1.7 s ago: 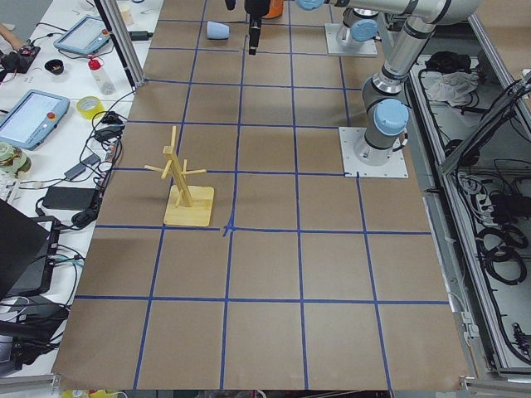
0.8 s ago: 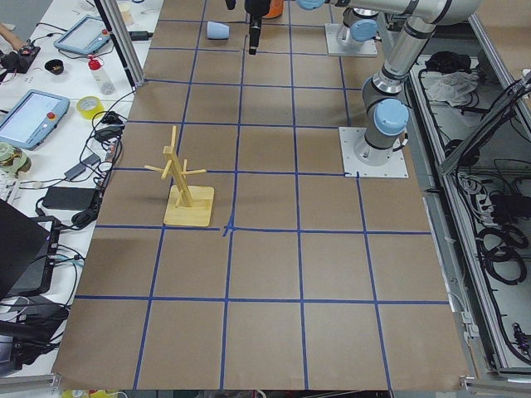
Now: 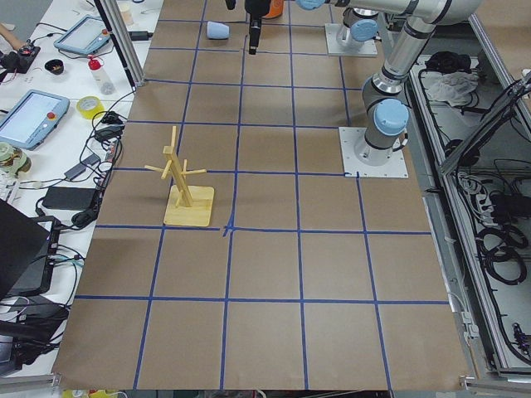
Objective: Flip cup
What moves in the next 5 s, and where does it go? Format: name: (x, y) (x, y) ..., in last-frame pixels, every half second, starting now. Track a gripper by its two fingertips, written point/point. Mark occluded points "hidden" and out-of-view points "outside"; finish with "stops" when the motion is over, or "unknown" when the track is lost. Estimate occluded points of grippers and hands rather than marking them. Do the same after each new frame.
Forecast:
light blue cup: (217, 31) (217, 31) (217, 31) (217, 31) (217, 31) (215, 33) (210, 37) (205, 41) (207, 55) (211, 69) (215, 81)
robot's right gripper: outside outside (226, 18)/(230, 7) (219, 35)/(224, 25) (217, 41)/(221, 30) (213, 40)/(217, 31) (208, 36)/(210, 28) (210, 52)/(204, 43) (218, 74)/(206, 66) (226, 91)/(212, 85) (230, 99)/(215, 94)

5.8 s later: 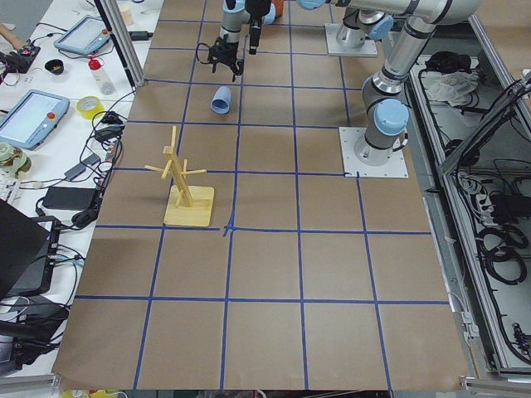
robot's left gripper: (252, 55)/(252, 38) (252, 55)/(252, 38) (250, 61)/(250, 43) (240, 76)/(240, 57) (228, 89)/(230, 67) (220, 97)/(222, 76) (217, 104)/(219, 83) (218, 107)/(219, 86) (220, 105)/(220, 84) (222, 97)/(220, 82) (220, 88)/(219, 87)
robot's right gripper: (233, 84)/(215, 76) (238, 53)/(227, 40) (241, 19)/(237, 4) (248, 3)/outside outside outside outside outside outside outside outside

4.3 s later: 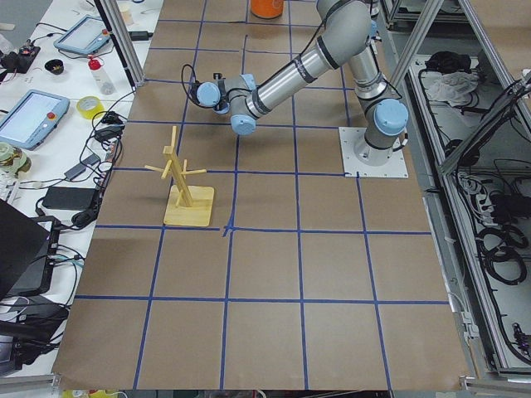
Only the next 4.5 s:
light blue cup: (221, 99) (219, 96) (215, 99) (210, 116) (205, 131) (203, 136) stops
robot's left gripper: (221, 101)/(220, 81) (221, 92)/(220, 86) (216, 85)/(215, 83) (212, 102)/(211, 101) (206, 123)/(207, 122) (206, 128)/(206, 127) (203, 130)/(205, 122) (208, 112)/(213, 98) (220, 81)/(226, 67) (241, 66)/(243, 50)

